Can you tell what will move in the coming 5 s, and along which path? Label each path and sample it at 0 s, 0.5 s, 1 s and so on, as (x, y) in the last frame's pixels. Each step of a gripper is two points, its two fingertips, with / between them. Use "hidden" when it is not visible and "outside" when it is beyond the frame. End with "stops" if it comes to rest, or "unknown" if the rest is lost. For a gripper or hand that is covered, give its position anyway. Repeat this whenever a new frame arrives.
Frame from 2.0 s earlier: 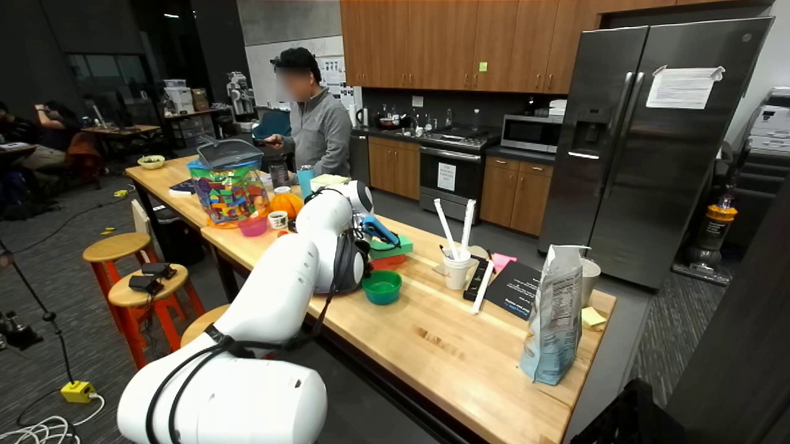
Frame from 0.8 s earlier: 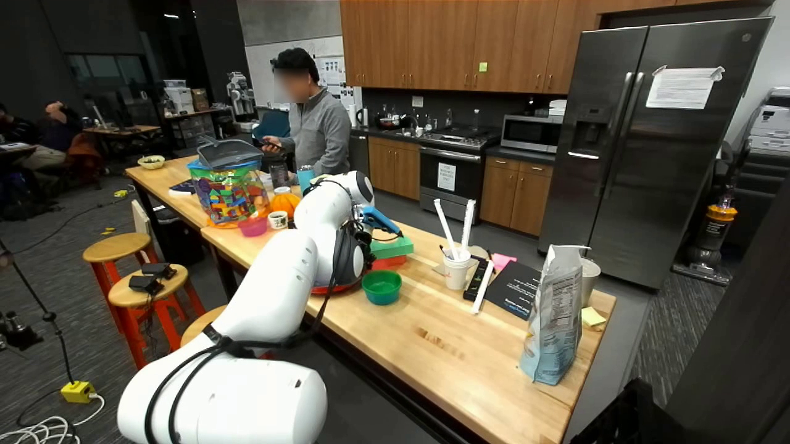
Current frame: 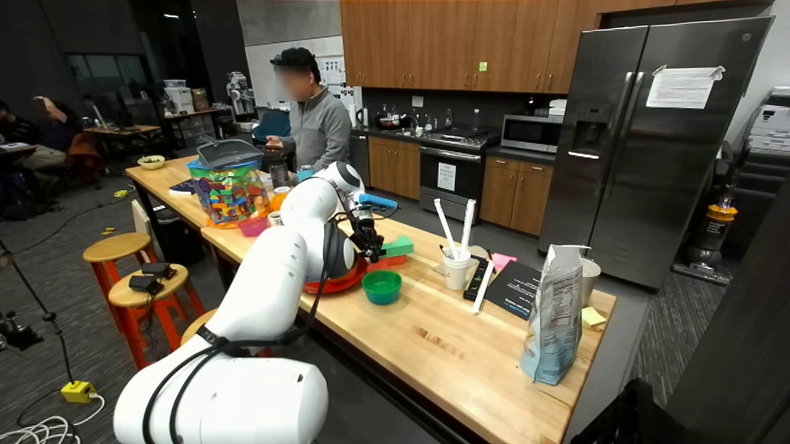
black slotted spoon: (365, 255) (358, 244) (352, 233) (346, 223) (349, 221) (353, 223) (354, 224) hidden hidden hidden hidden
gripper: (376, 262)/(375, 262) (378, 247)/(378, 247) (373, 239)/(372, 239) (366, 227)/(366, 227) (358, 227)/(357, 227) (365, 232)/(364, 232) (361, 234)/(360, 234) (353, 238)/(352, 238) (347, 241)/(345, 241) (340, 246)/(339, 245) (339, 249)/(338, 248)

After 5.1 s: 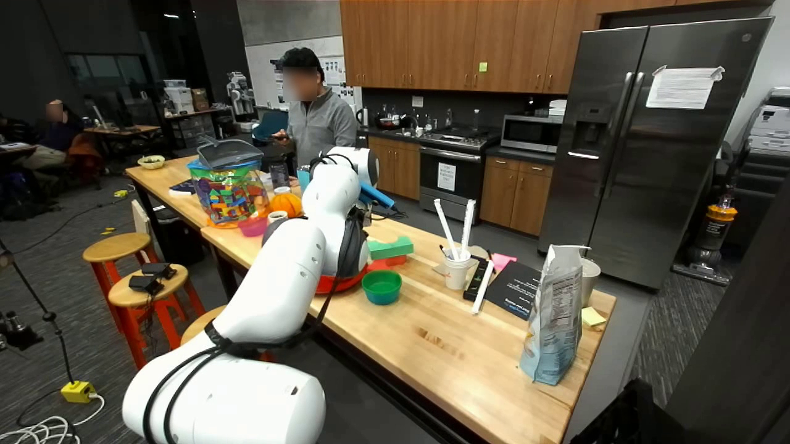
gripper: (339, 249)/(338, 249) (347, 266)/(345, 266) (358, 268)/(357, 268) (362, 264)/(359, 264) (365, 264)/(349, 263) (367, 260)/(342, 258) (360, 256)/(336, 253) (351, 239)/(330, 238) (332, 219)/(316, 219) (305, 215)/(294, 215) (285, 214)/(275, 213)

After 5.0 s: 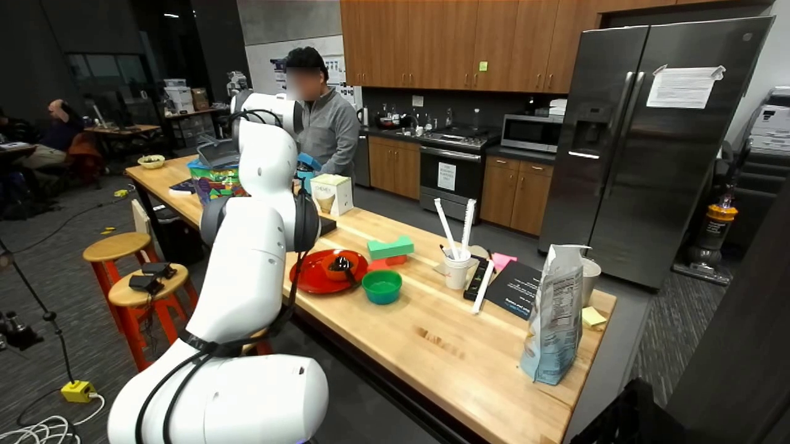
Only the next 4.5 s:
gripper: (285, 214)/(275, 213) (262, 212)/(253, 211) (271, 225)/(266, 221) (302, 242)/(301, 234) (293, 231)/(293, 224) (260, 217)/(255, 211) (223, 215)/(210, 214) (217, 216)/(201, 216) stops

